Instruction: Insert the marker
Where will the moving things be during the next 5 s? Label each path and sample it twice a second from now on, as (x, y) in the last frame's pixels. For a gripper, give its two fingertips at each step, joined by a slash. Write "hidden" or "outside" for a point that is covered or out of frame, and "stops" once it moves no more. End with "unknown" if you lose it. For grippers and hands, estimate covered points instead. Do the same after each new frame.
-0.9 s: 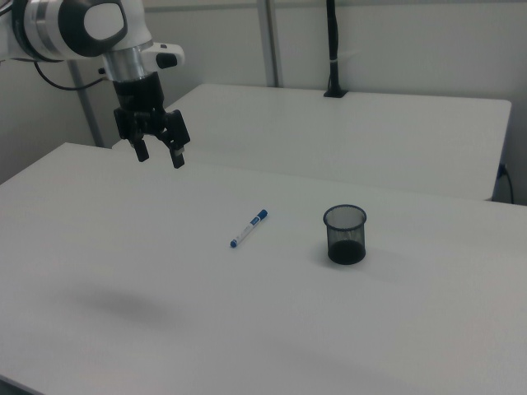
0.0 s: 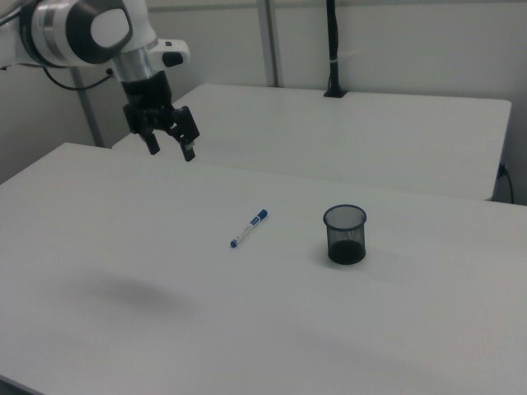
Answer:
blue and white marker: (249, 229) (249, 229) (249, 229) (249, 228) (253, 220) (263, 207) (293, 180) (311, 194) (329, 208) (348, 222) (349, 225)
gripper: (191, 158)/(158, 153) (231, 168)/(201, 162) (255, 194)/(227, 188) (264, 210)/(244, 206) (264, 217)/(254, 215) (276, 191)/(271, 190) (312, 165)/(307, 164) (353, 163)/(348, 161) (370, 185)/(364, 183) (375, 185)/(359, 178) (339, 165)/(310, 156)

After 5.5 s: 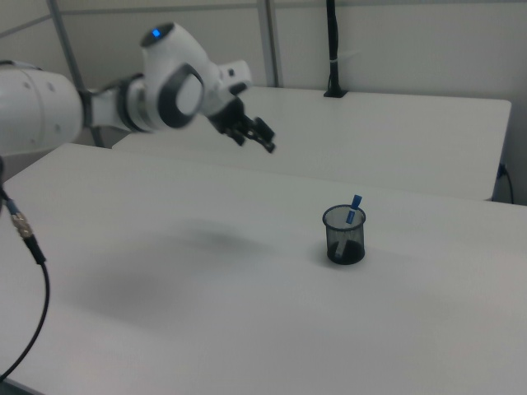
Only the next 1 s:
gripper: (270, 149)/(243, 143) (213, 157)/(183, 154) (204, 157)/(172, 152)

